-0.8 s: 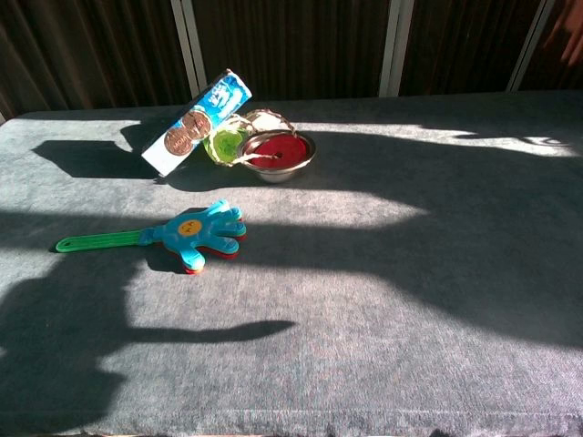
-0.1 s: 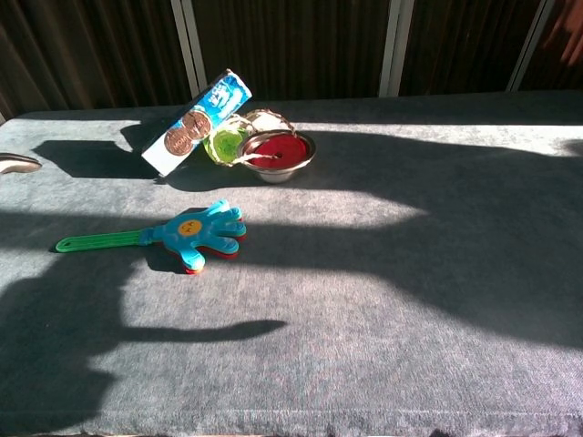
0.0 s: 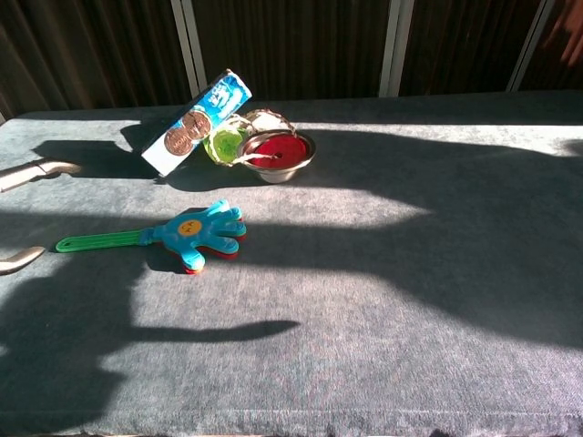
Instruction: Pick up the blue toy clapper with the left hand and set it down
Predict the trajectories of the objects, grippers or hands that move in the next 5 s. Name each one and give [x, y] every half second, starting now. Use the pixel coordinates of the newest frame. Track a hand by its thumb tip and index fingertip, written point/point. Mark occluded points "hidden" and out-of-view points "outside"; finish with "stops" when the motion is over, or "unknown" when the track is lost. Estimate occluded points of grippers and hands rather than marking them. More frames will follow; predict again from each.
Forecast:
blue hand-shaped toy clapper: [169, 236] [169, 236] [169, 236] [168, 235] [170, 233] [171, 196] [35, 110] [70, 104] [112, 100] [41, 68] [162, 194]
left robot hand: [45, 249]/[81, 168] [98, 248]/[127, 193] [134, 249]/[156, 214] [140, 249]/[156, 226] [142, 244]/[154, 225] [143, 214]/[153, 194] [29, 76]/[44, 71] [48, 97]/[62, 81] [77, 131]/[91, 106] [30, 87]/[48, 78] [128, 205]/[141, 185]

